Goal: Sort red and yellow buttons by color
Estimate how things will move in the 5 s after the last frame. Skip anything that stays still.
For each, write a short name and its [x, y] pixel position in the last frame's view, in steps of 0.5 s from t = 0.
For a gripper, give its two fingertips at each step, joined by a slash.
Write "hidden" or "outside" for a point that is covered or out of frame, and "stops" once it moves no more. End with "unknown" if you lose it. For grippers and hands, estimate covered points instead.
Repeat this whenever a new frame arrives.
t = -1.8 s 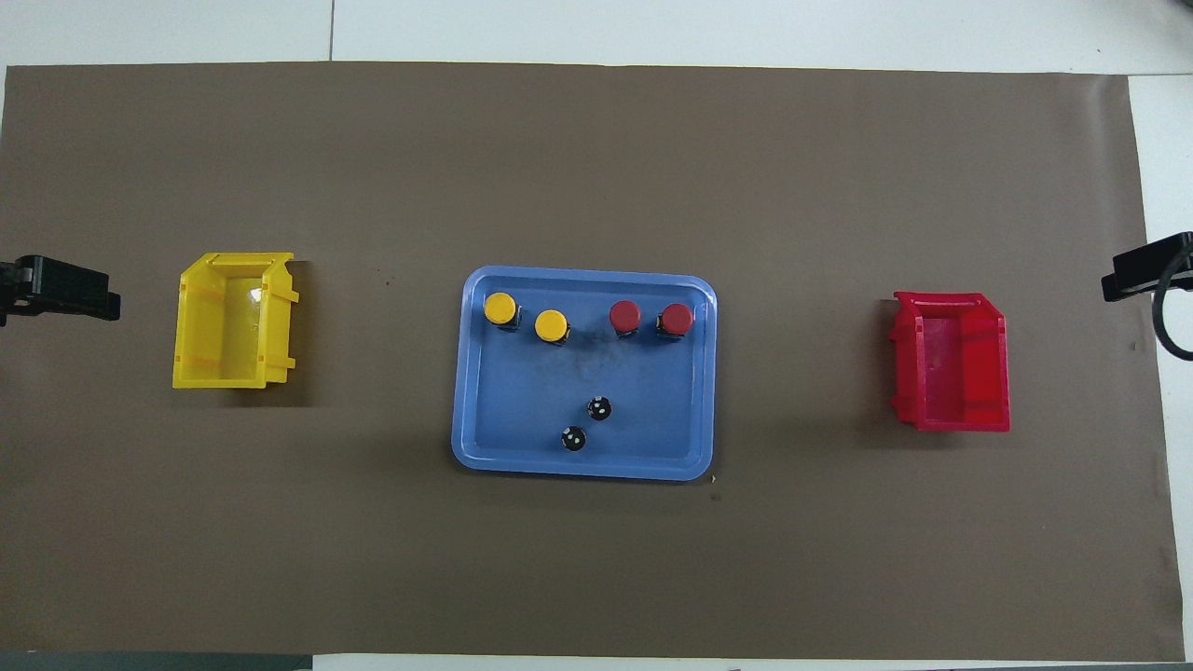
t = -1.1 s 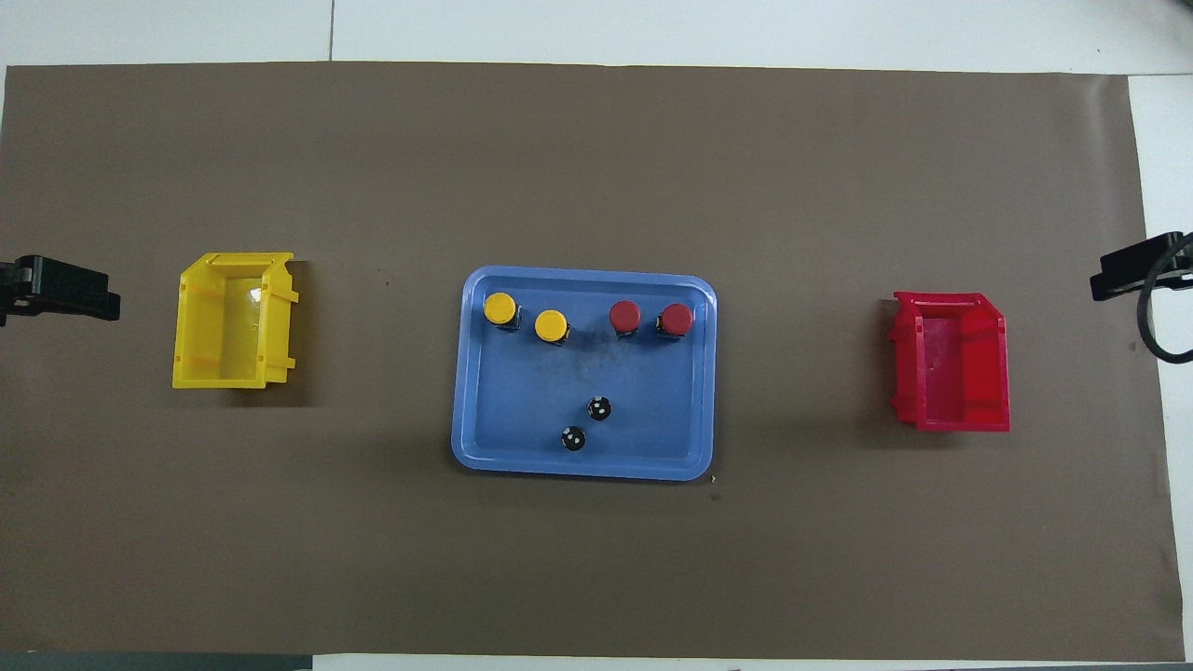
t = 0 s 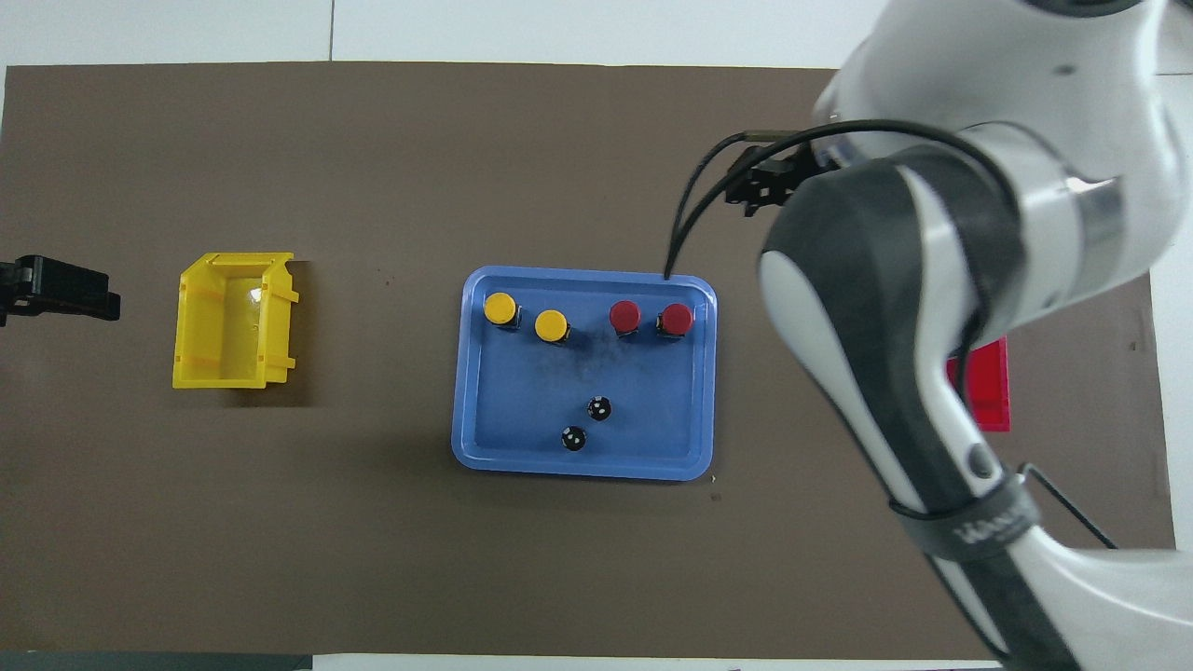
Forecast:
red push button: [675, 321] [675, 321] [675, 321] [675, 321] [675, 321] hidden hidden hidden [889, 281] hidden hidden
robot's left gripper: [103, 305]/outside [103, 305]/outside [103, 305]/outside [103, 305]/outside [137, 298]/[30, 309] [314, 335]/[222, 341] [478, 320]/[400, 333] [504, 291]/[433, 307] [516, 293]/[452, 308] [517, 295]/[463, 308] [513, 298]/[483, 307]
robot's right gripper: [805, 219]/[714, 212] [723, 270]/[651, 265] [708, 296]/[646, 293] [712, 310]/[652, 308] [710, 316]/[655, 313] [699, 315]/[654, 313] [695, 324]/[653, 324] [701, 311]/[675, 311] [921, 284]/[891, 285] [1021, 345]/[993, 346] [978, 370]/[952, 371]

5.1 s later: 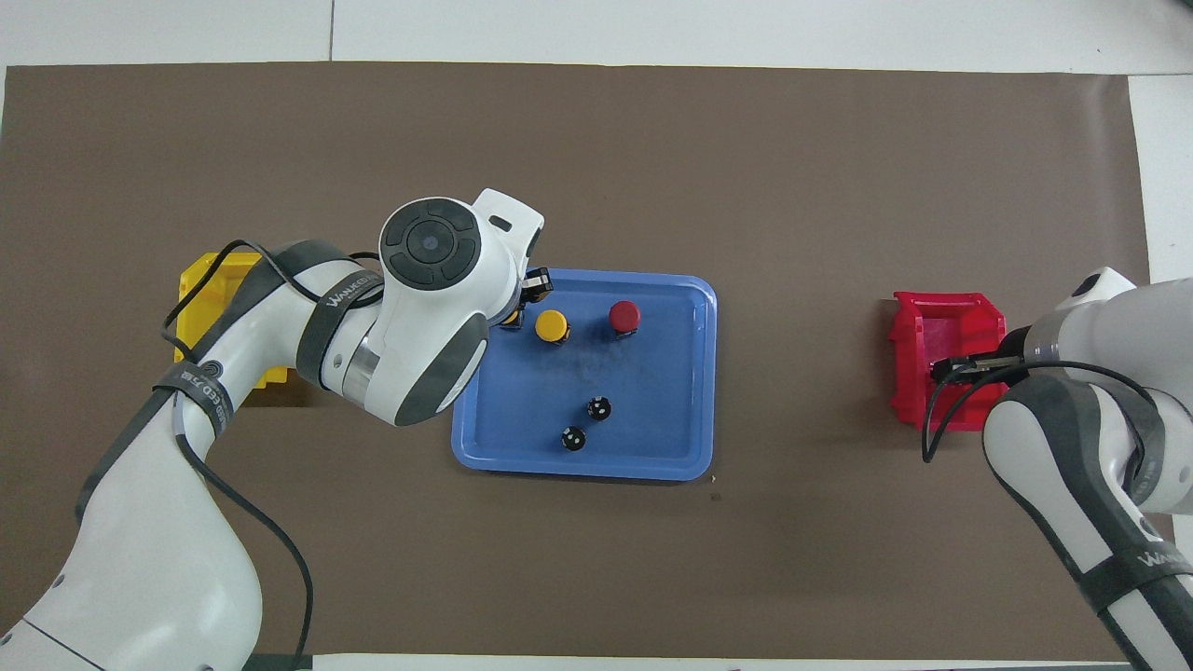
yellow push button: [505, 311] [387, 286] [195, 296] [183, 320] [200, 333] [217, 346] [227, 352] stops
red push button: [624, 319] [624, 319] [624, 319] [624, 319] hidden hidden hidden [624, 319] hidden hidden [856, 270]
robot's left gripper: [512, 298]/[484, 307] [381, 263]/[345, 276] [182, 276]/[147, 286] [181, 303]/[148, 312] [209, 328]/[178, 336] [230, 338]/[199, 345] [233, 313]/[162, 326] [170, 315]/[74, 327] [177, 317]/[81, 327] [179, 318]/[83, 328] [386, 304]/[305, 318]
robot's right gripper: [976, 371]/[950, 373] [957, 380]/[932, 381] [966, 379]/[926, 382] [983, 370]/[941, 373] [944, 283]/[889, 288] [642, 270]/[591, 269] [640, 284]/[593, 283] [648, 306]/[603, 306] [644, 315]/[604, 315] [657, 297]/[626, 297] [990, 251]/[955, 252]

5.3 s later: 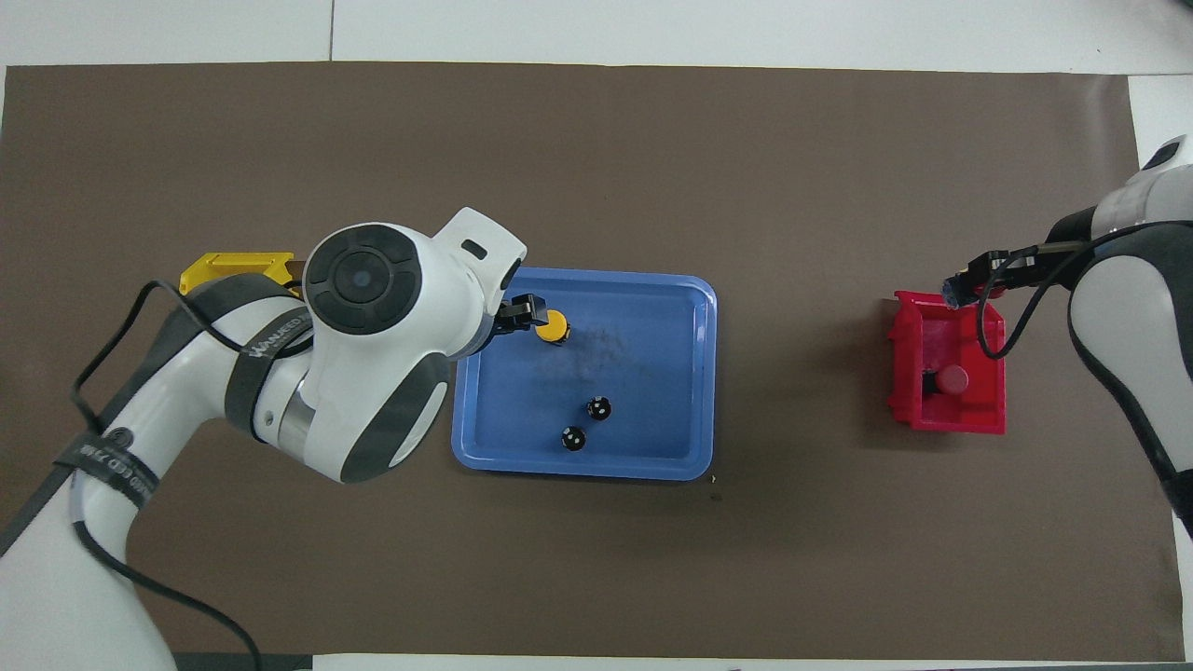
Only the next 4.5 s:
yellow push button: [552, 326] [552, 326] [552, 326] [549, 324] [491, 297] [301, 252] [219, 253] [224, 278] [236, 278] [237, 278]
red push button: [966, 289] [962, 308] [958, 325] [951, 330] stops
robot's left gripper: [523, 315]/[450, 329] [565, 300]/[497, 313] [573, 305]/[507, 318] [560, 316]/[531, 324] [506, 282]/[475, 295] [263, 226]/[230, 244] [210, 233]/[178, 247] [225, 261]/[196, 276] [245, 262]/[207, 280] [184, 252]/[126, 270]
robot's right gripper: [992, 283]/[961, 285] [994, 299]/[963, 301] [983, 322]/[953, 323] [967, 331]/[938, 332] [965, 330]/[934, 332] [972, 327]/[936, 331] [1008, 295]/[963, 303] [1129, 262]/[1036, 272] [1189, 277]/[1088, 284] outside/[1094, 294]

